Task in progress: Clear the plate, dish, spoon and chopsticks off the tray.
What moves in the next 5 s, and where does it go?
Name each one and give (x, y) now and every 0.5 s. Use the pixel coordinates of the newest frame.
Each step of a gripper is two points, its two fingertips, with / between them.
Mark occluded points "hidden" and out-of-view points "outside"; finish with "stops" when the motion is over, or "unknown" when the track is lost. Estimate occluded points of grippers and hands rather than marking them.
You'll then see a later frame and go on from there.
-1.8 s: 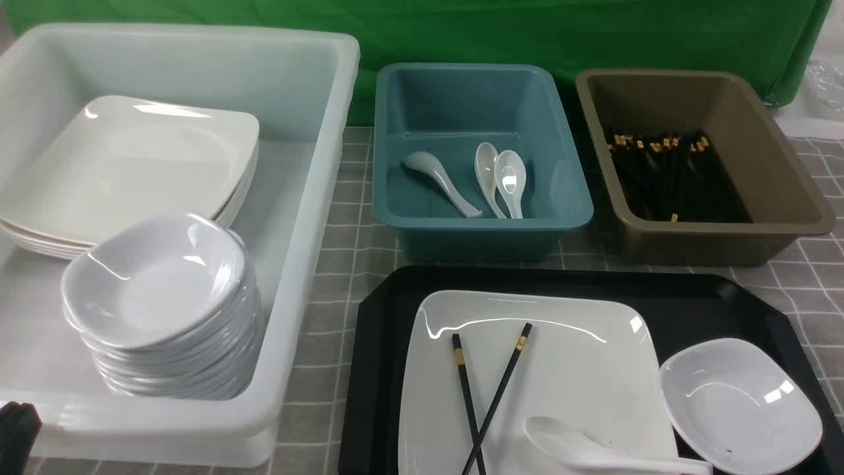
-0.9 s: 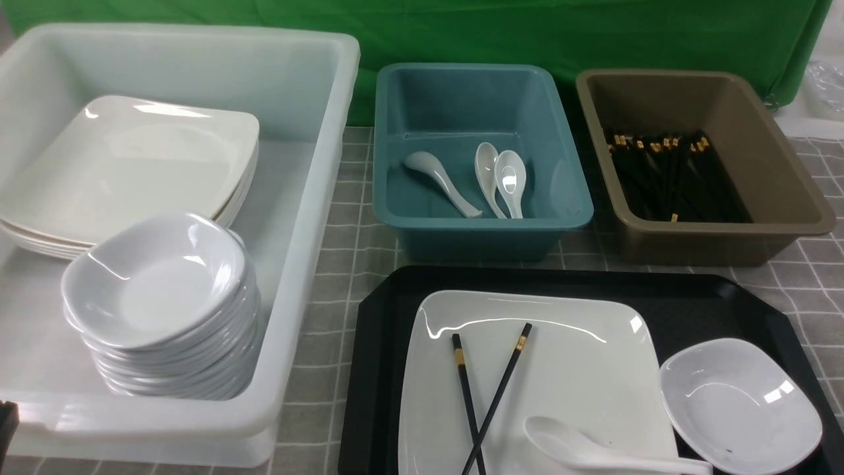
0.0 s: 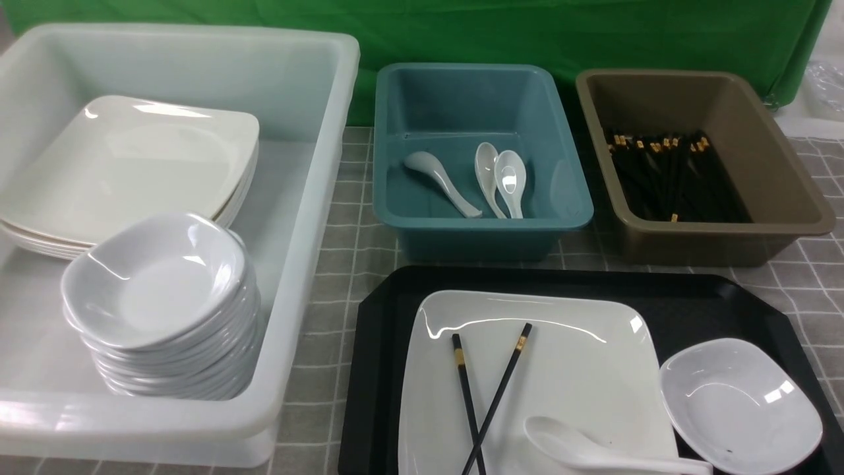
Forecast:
white ceramic spoon: (607, 450) (607, 450) (607, 450) (607, 450) (580, 317) (557, 106) (484, 119) (477, 159) (479, 174) stops
black chopstick with gold band: (471, 408) (471, 408) (471, 408) (471, 408) (471, 408) (471, 408) (471, 408) (471, 408) (471, 408) (481, 407) (540, 340)
black chopstick with gold band: (496, 401) (496, 401) (496, 401) (496, 401) (496, 401) (496, 401) (496, 401) (496, 401) (496, 401) (493, 404) (543, 340)
robot's left gripper: outside outside (106, 255)/(108, 255) (169, 366)/(170, 366) (202, 310)/(204, 311) (332, 264)/(332, 264) (385, 325)/(385, 325) (384, 318)/(384, 318) (291, 263)/(291, 263) (280, 271)/(280, 271) (281, 265)/(281, 265)
robot's right gripper: outside outside (760, 343)/(764, 342) (628, 473)/(658, 423) (626, 449)/(633, 436) (563, 139)/(577, 131) (499, 101)/(526, 94) (593, 139)/(627, 131) (456, 362)/(526, 341) (455, 417)/(512, 400) (481, 393)/(488, 390)

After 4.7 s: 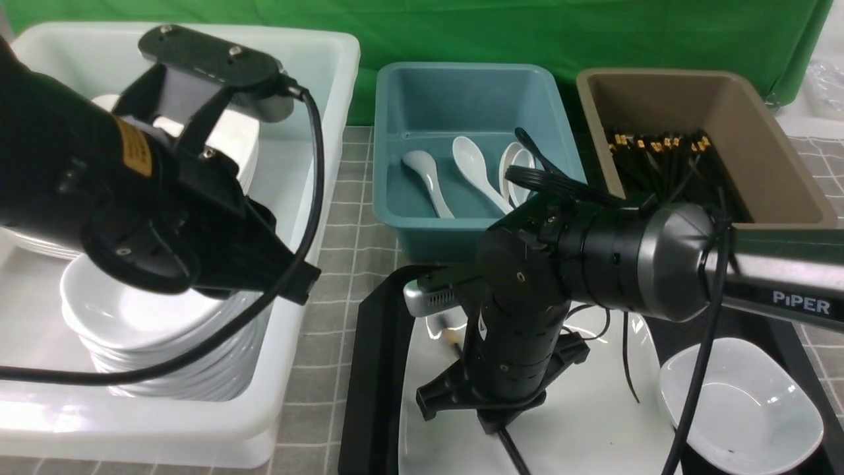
black chopstick with gold band: (488, 406) (575, 296) (661, 185) (708, 132) (695, 165) (690, 178) (690, 178) (690, 178) (690, 178) hidden (690, 178)
black chopstick with gold band: (492, 406) (578, 296) (663, 185) (710, 132) (699, 165) (695, 178) (695, 178) (695, 178) (695, 178) hidden (695, 178)
small white dish: (740, 405) (740, 405) (740, 405) (740, 405) (740, 405) (740, 388) (741, 359) (741, 330) (373, 211) (174, 230) (142, 244)
robot's left gripper: (281, 269)/(281, 269) (284, 259)/(284, 259) (389, 206)/(390, 206) (401, 225)/(402, 225) (394, 245)/(394, 245) (375, 293)/(375, 293) (457, 298)/(457, 299) (397, 271)/(397, 271) (22, 126)/(22, 126) outside outside
robot's right gripper: (477, 411)/(492, 406) (495, 358)/(503, 355) (680, 33)/(688, 34) (705, 77)/(730, 81) (742, 297)/(775, 293) outside/(736, 439) (708, 464)/(729, 443) (724, 340)/(731, 335) (422, 106)/(429, 101) (129, 228)/(137, 221) (136, 187)/(143, 179)

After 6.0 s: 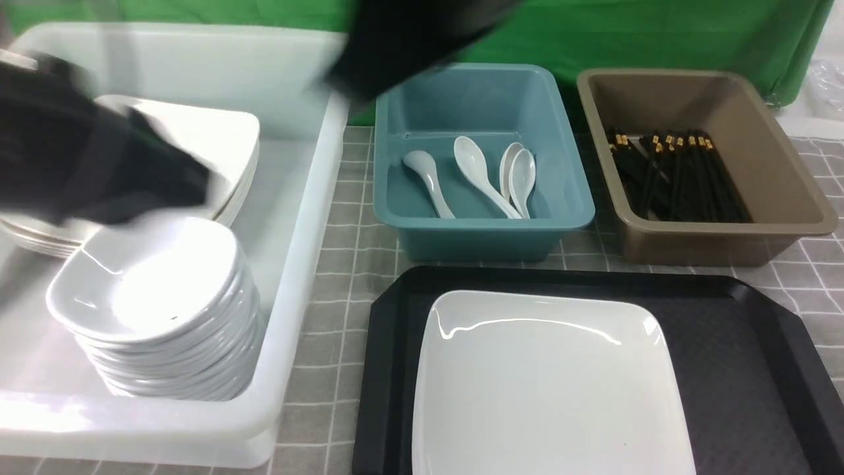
large square white plate: (550, 392) (550, 392) (548, 390) (538, 380) (545, 313) (471, 148) (317, 43) (245, 70) (174, 96) (185, 119) (149, 173)
robot's left gripper: (203, 183)/(203, 183) (427, 374)/(427, 374) (380, 340)/(380, 340) (376, 337)/(376, 337) (382, 316)/(383, 316) (250, 71)/(250, 71) outside outside outside outside outside
robot's right gripper: (376, 13)/(381, 8) (818, 344)/(820, 344) (679, 471)/outside (660, 472)/outside (700, 334)/(706, 335) (716, 97)/(722, 99) outside outside (287, 52)/(295, 57) (284, 59)/(297, 67) (273, 71)/(300, 90)

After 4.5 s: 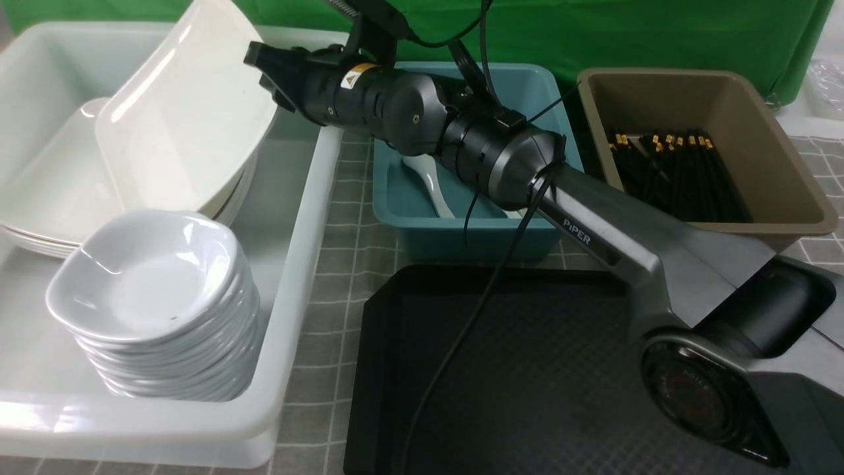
large square white plate: (185, 119) (149, 173) (128, 172) stops
robot's left gripper: outside outside outside (168, 52)/(168, 52) (274, 109)/(274, 109) (231, 244)/(232, 244) (39, 266)/(40, 266) (29, 266)/(29, 266) outside (10, 413)/(11, 413) (11, 414)/(14, 414)
robot's right gripper: (284, 59)/(297, 67) (273, 71)/(300, 90) (316, 60)/(338, 68) outside outside outside outside stops

